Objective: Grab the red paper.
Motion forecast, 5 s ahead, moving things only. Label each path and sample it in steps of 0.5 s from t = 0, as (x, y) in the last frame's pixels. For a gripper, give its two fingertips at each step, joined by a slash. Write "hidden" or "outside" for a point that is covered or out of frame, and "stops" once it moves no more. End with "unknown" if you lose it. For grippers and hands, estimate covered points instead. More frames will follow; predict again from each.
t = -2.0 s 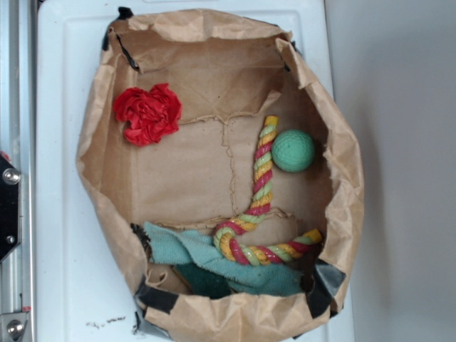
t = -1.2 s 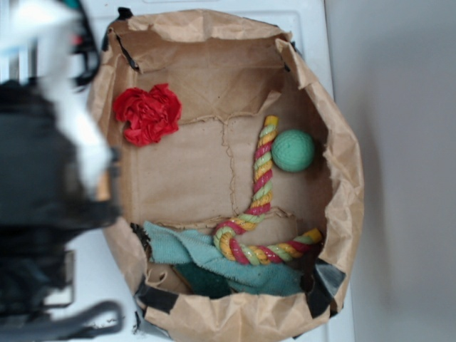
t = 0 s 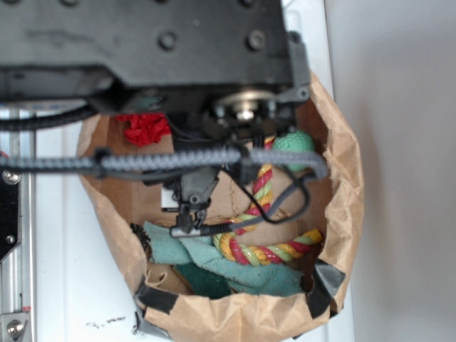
crumpled red paper: (147, 114) (147, 114) (147, 114) (147, 114) (146, 115) (145, 116) (143, 117) (143, 126) (146, 135) stops
black robot gripper: (190, 196)/(190, 96) (196, 179)/(192, 91) (178, 167)/(178, 84) (161, 156)/(164, 77) (152, 157)/(158, 79) (144, 159)/(151, 80) (135, 161)/(145, 82) (130, 169)/(142, 91) (132, 176)/(145, 98) (136, 177)/(149, 100) (137, 175)/(150, 101)

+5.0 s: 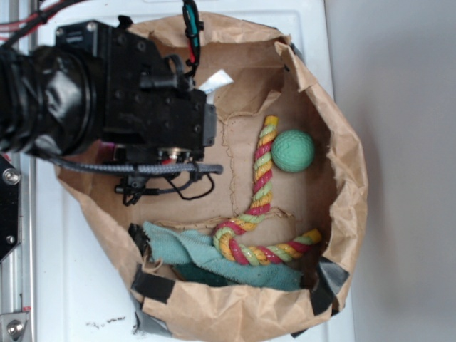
crumpled red paper: (147, 138) (149, 140) (153, 142) (160, 142) (165, 142) (165, 142) (165, 142) (165, 142) (165, 142) (162, 144) (162, 146)
black robot gripper: (137, 175)/(150, 101) (136, 179)/(150, 101) (134, 184)/(148, 103) (132, 185)/(147, 101) (134, 182)/(147, 98) (140, 173)/(151, 92) (146, 165)/(154, 86) (151, 162)/(157, 85) (151, 182)/(157, 100) (156, 192)/(158, 106) (171, 191)/(170, 105)

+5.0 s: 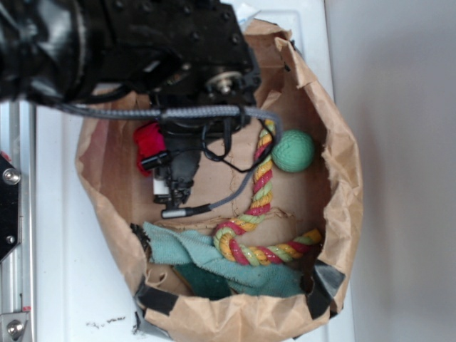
crumpled red paper: (162, 146) (159, 147) (153, 150) (153, 150) (155, 150) (145, 151) (171, 148) (164, 148) (158, 148) (156, 148) hidden
black robot gripper: (171, 191)/(170, 105) (171, 192)/(172, 109) (157, 199)/(165, 118) (158, 201)/(168, 121) (161, 199)/(172, 121) (148, 202)/(159, 121) (142, 187)/(151, 125) (197, 174)/(195, 122) (199, 173)/(196, 107) (174, 187)/(176, 97) (160, 199)/(168, 105)

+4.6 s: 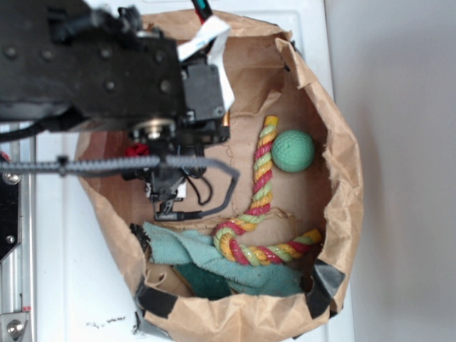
light teal cloth: (221, 262) (221, 262) (221, 262) (221, 262) (222, 263) (233, 262) (233, 262) (232, 261) (229, 259) stops
black robot gripper: (167, 191)/(171, 96) (159, 202)/(167, 107) (151, 208)/(165, 116) (147, 207)/(165, 120) (158, 208)/(180, 125) (196, 207)/(212, 121) (196, 203)/(211, 126) (193, 199)/(207, 130) (189, 199)/(204, 123) (181, 195)/(196, 119) (171, 192)/(187, 115)

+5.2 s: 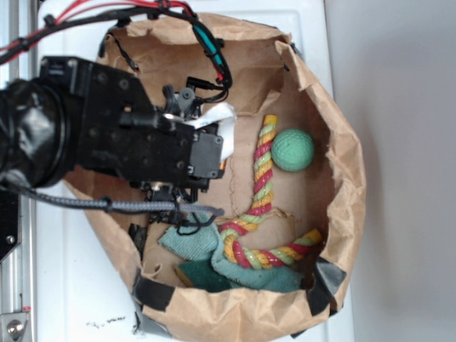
crumpled red paper: hidden hidden (134, 145) (142, 142) (147, 139) (149, 140) (149, 142) (151, 142) (155, 141) hidden hidden
black robot gripper: (167, 191)/(184, 114) (155, 187)/(173, 109) (144, 187)/(159, 103) (144, 166)/(158, 94) (146, 151)/(157, 87) (137, 156)/(151, 88) (121, 174)/(143, 99) (124, 182)/(147, 105) (135, 178)/(155, 107) (141, 176)/(157, 109) (147, 175)/(158, 109)

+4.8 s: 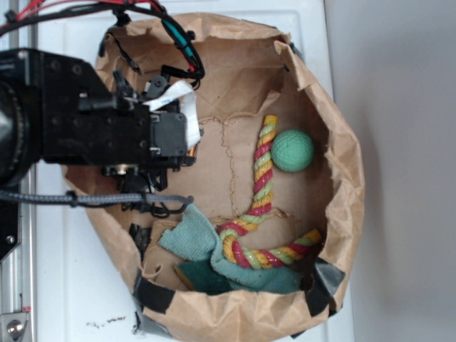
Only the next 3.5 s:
crumpled red paper: hidden hidden (152, 133) (153, 130) (166, 137) (178, 145) hidden hidden
black robot gripper: (144, 175)/(159, 110) (152, 176)/(157, 107) (159, 178)/(155, 105) (170, 172)/(152, 101) (191, 178)/(164, 107) (202, 192)/(174, 118) (175, 221)/(162, 139) (192, 232)/(182, 146)

